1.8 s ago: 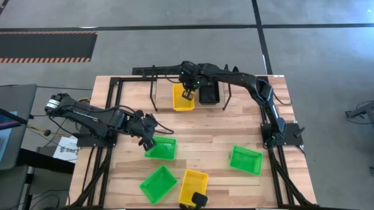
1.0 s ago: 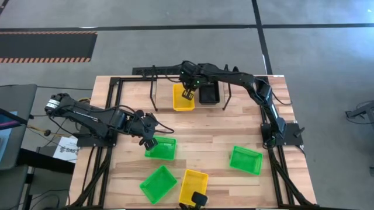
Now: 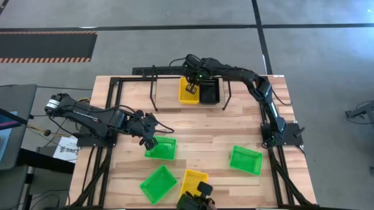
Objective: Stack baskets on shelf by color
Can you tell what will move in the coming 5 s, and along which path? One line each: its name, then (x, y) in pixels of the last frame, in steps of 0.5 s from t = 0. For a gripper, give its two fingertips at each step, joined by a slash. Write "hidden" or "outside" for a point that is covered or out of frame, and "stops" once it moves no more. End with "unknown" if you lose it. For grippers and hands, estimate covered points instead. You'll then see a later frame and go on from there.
robot's left gripper: (155, 131)/(155, 131) (152, 128)/(152, 128) (158, 138)/(158, 139) (158, 134)/(157, 141) (161, 135)/(160, 141) (164, 139)/(163, 144) (163, 138)/(162, 143) (162, 138)/(161, 143) (167, 138)/(166, 143) (168, 135)/(166, 140) (165, 138)/(164, 140)
robot's right gripper: (191, 82)/(191, 82) (187, 89)/(187, 89) (198, 101)/(198, 101) (211, 115)/(211, 115) stops

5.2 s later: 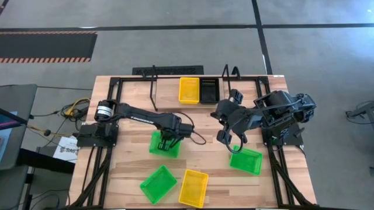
green basket: (165, 144) (174, 115) (171, 96) (177, 100) (169, 86) (167, 83) (170, 90) (169, 90) (169, 90) (167, 89) (167, 87)
robot's left gripper: (167, 134)/(167, 134) (176, 104)/(176, 104) (153, 86)/(153, 86) (172, 96)/(172, 96) (161, 86)/(161, 86) (158, 85)/(158, 85) (161, 91)/(161, 91) (160, 93)/(160, 93) (160, 93)/(160, 93) (158, 88)/(158, 88) (157, 88)/(157, 88)
robot's right gripper: (211, 116)/(211, 116) (222, 108)/(222, 108) (249, 81)/(249, 81) (245, 82)/(245, 82) (252, 77)/(252, 77) stops

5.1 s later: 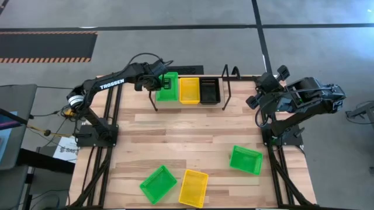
robot's left gripper: (158, 88)/(158, 88) (160, 88)/(160, 88) (159, 88)/(160, 88) (163, 85)/(166, 85) (170, 94)/(170, 94) (166, 101)/(166, 101) (169, 108)/(170, 109) (169, 103)/(169, 108) (168, 102)/(169, 107) (173, 92)/(174, 97) (170, 92)/(171, 97)

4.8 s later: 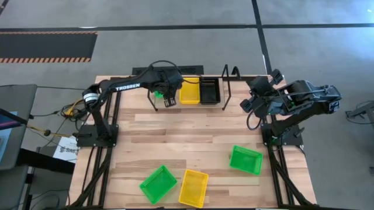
robot's left gripper: (170, 89)/(171, 94) (168, 91)/(169, 96) (168, 89)/(169, 94) (167, 90)/(169, 94) (166, 95)/(166, 96) (172, 101)/(172, 101) (171, 104)/(171, 104) (171, 104)/(171, 104) (171, 102)/(171, 106) (174, 94)/(176, 98) (165, 101)/(167, 104)

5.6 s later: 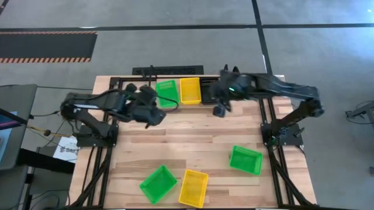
robot's left gripper: (155, 98)/(155, 98) (140, 107)/(140, 107) (139, 107)/(139, 107) (140, 107)/(140, 107) (142, 108)/(142, 108) stops
robot's right gripper: (206, 93)/(206, 93) (179, 95)/(179, 95) (165, 95)/(165, 95) (171, 92)/(171, 92) (170, 96)/(170, 96) (170, 92)/(170, 92) (174, 86)/(174, 86) (171, 90)/(171, 90) (170, 92)/(170, 92) (173, 89)/(173, 89) (177, 85)/(177, 85)

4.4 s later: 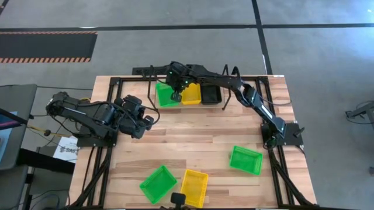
green basket: (168, 93) (169, 93) (167, 93) (164, 96) stops
robot's left gripper: (145, 108)/(145, 108) (145, 108)/(145, 108) (145, 108)/(145, 108) (145, 109)/(145, 109) (145, 109)/(145, 109) (145, 109)/(145, 109) (145, 109)/(145, 109) (145, 108)/(145, 108) (146, 108)/(146, 108) (159, 111)/(159, 111) (159, 112)/(159, 112)
robot's right gripper: (172, 89)/(172, 89) (176, 86)/(176, 86) (175, 87)/(175, 87) (175, 86)/(175, 86) (172, 90)/(172, 90) (167, 99)/(167, 99) (170, 92)/(170, 92) (172, 95)/(172, 95) (177, 84)/(177, 84) (209, 79)/(209, 79) (211, 111)/(211, 111)

